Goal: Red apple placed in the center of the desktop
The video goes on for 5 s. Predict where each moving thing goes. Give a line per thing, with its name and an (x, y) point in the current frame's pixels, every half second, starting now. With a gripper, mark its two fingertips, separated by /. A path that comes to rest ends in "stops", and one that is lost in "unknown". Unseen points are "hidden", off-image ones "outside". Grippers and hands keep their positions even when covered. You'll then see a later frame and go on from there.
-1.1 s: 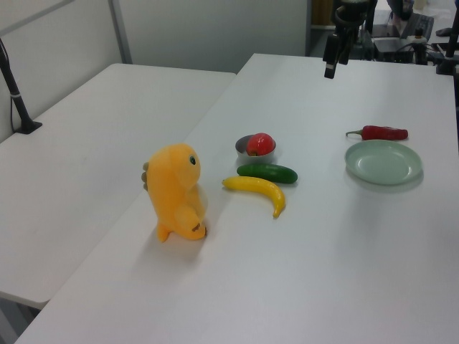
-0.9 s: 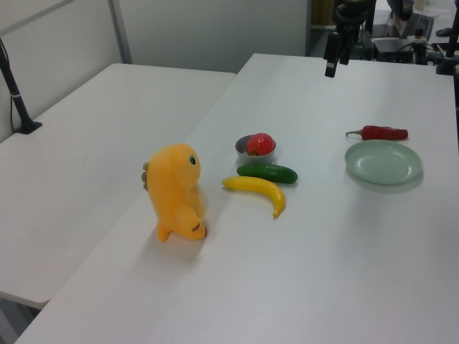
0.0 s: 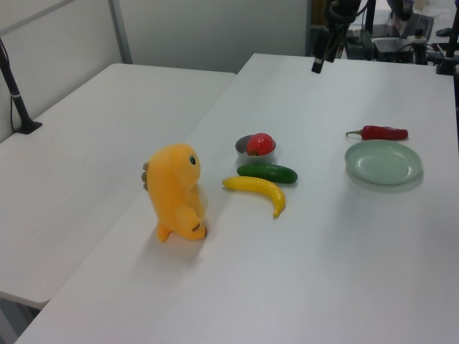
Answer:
red apple: (260, 146) (260, 146) (260, 146) (260, 146) (260, 146) (260, 146) (260, 145) (265, 128) (279, 96) (312, 113) (316, 134)
gripper: (328, 62)/(315, 72) (298, 79)/(284, 88) (276, 104)/(263, 115) (272, 122)/(259, 135) (272, 128)/(261, 143) (266, 135)/(255, 150) (264, 138)/(256, 151) (261, 118)/(252, 130) (282, 88)/(276, 98) (314, 107)/(311, 118) (315, 126)/(314, 137)

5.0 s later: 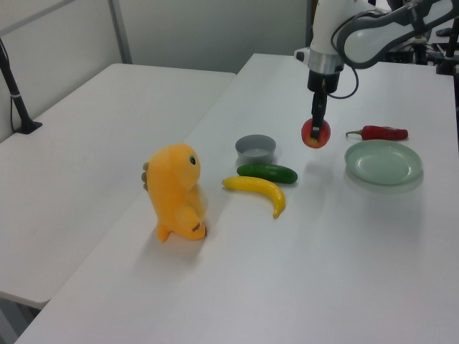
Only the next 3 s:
red apple: (316, 133) (320, 148) (324, 154) stops
gripper: (315, 125)/(314, 137) (319, 142)/(319, 154) (319, 139)/(320, 155) (314, 124)/(313, 139) (313, 83)/(299, 94) (345, 60)/(330, 72) (343, 65)/(332, 79)

